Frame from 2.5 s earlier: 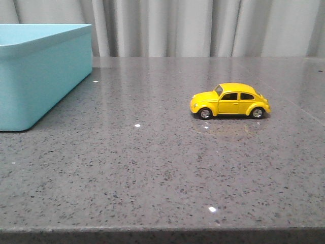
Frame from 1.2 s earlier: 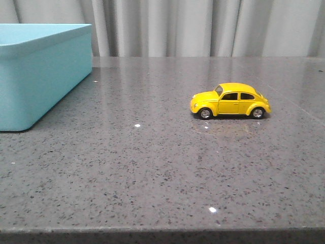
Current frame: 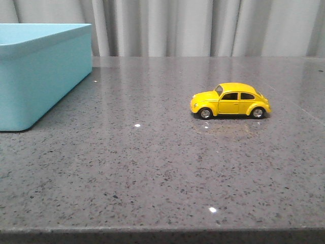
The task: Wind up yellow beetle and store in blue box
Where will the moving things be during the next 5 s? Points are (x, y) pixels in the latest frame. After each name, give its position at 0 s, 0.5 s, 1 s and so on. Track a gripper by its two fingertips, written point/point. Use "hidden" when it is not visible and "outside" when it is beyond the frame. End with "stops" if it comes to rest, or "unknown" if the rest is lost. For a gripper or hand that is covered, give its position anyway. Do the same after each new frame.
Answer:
yellow toy beetle car: (231, 101) (231, 101) (231, 101) (231, 101) (231, 101) (230, 101) (229, 101) (246, 101) (241, 101) (223, 102) (204, 102)
robot's right gripper: outside outside outside outside (229, 28)/(260, 39) (205, 60)/(238, 67) (208, 79)/(238, 84) (214, 81)/(244, 85) (250, 86)/(282, 85) (297, 65)/outside outside

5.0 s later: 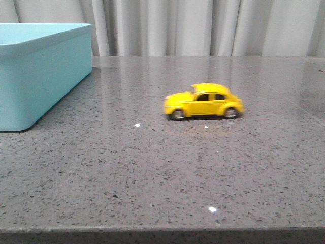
yellow toy beetle car: (204, 102) (85, 106) (86, 106) (86, 106) (86, 106) (85, 106) (84, 106) (91, 99) (98, 48) (103, 1) hidden
robot's left gripper: outside outside outside outside (95, 45)/(101, 57) (100, 78)/(106, 90) (101, 83)/(106, 95) (103, 84)/(106, 92) (118, 30)/(123, 35) outside outside

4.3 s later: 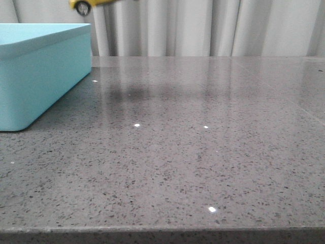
robot's left gripper: outside outside (1, 31)/(11, 34) (15, 60)/(25, 62) (13, 59)/(28, 62) (15, 15)/(17, 15) outside outside outside outside outside

